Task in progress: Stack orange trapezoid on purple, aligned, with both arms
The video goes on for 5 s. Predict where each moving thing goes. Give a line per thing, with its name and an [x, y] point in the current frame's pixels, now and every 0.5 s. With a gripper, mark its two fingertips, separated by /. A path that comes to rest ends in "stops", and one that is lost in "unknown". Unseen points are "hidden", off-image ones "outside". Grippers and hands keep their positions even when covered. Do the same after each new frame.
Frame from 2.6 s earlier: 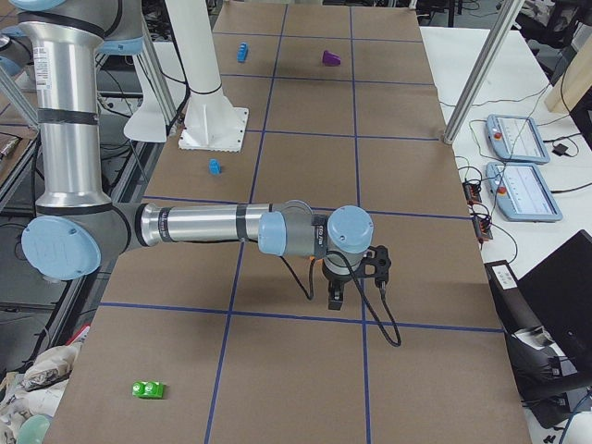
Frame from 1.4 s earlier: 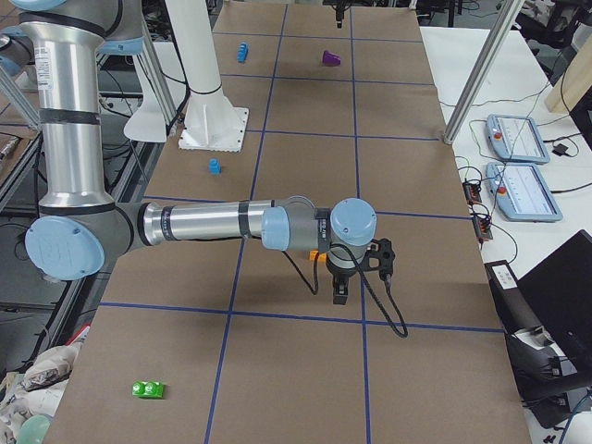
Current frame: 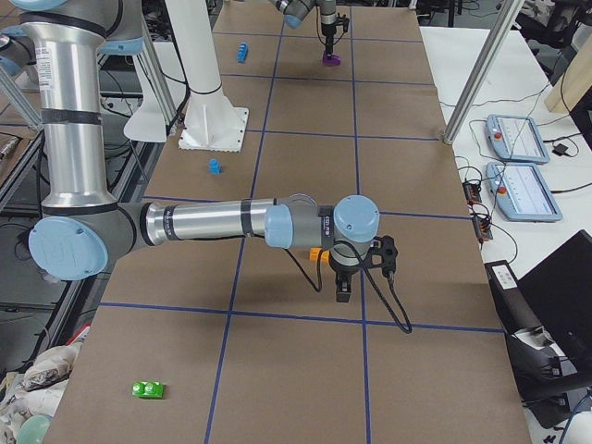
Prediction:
purple trapezoid block: [331, 59] [329, 60] [335, 70] [340, 81] [340, 104] [340, 127] [340, 132] stops
robot's left gripper: [328, 56]/[326, 64] [326, 61]/[325, 65] [329, 59]/[328, 63] [336, 81]/[335, 85] [339, 115]/[337, 118] [339, 129]/[336, 133] [337, 132]/[334, 137] [340, 130]/[334, 137] [348, 121]/[339, 132] [354, 102]/[347, 113] [354, 89]/[348, 100]
robot's right gripper: [341, 261]/[341, 294] [341, 261]/[341, 294] [343, 258]/[343, 291] [345, 254]/[347, 285] [343, 246]/[345, 276] [347, 232]/[348, 262] [349, 229]/[348, 258] [351, 227]/[350, 256] [353, 219]/[353, 245] [334, 225]/[333, 248] [321, 240]/[319, 262]

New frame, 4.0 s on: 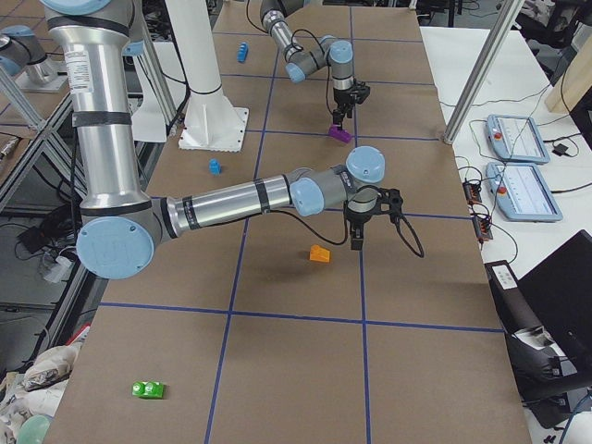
orange trapezoid block: [319, 254] [319, 254] [319, 254] [320, 254] [322, 251] [333, 234] [343, 216] [351, 166] [357, 120] [349, 120] [341, 119]
robot's left gripper: [347, 121]/[338, 133] [354, 104]/[346, 115] [354, 89]/[348, 100] [354, 87]/[347, 98] [353, 86]/[347, 97] [353, 86]/[347, 97] [354, 76]/[348, 86] [351, 52]/[346, 62] [349, 36]/[344, 47] stops
robot's right gripper: [353, 219]/[354, 247] [336, 223]/[335, 247] [322, 239]/[319, 261] [318, 244]/[316, 266] [315, 246]/[313, 264] [315, 247]/[315, 255] [336, 213]/[335, 221] [358, 152]/[356, 160] [354, 118]/[350, 124] [340, 120]/[335, 124] [338, 118]/[332, 121]

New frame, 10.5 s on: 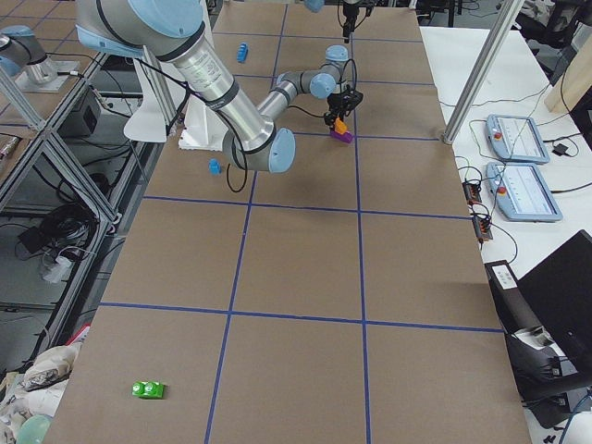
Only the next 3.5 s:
robot's left gripper: [348, 37]/[343, 47] [348, 37]/[343, 47] [348, 27]/[342, 36] [339, 8]/[333, 17] outside/[331, 8] outside/[330, 4] outside/[329, 5] outside/[326, 7]
robot's right gripper: [339, 123]/[332, 131] [348, 110]/[336, 122] [358, 119]/[348, 136] [362, 184]/[360, 206] [348, 243]/[349, 270] [343, 266]/[341, 297] [336, 269]/[335, 301] [335, 269]/[332, 301]

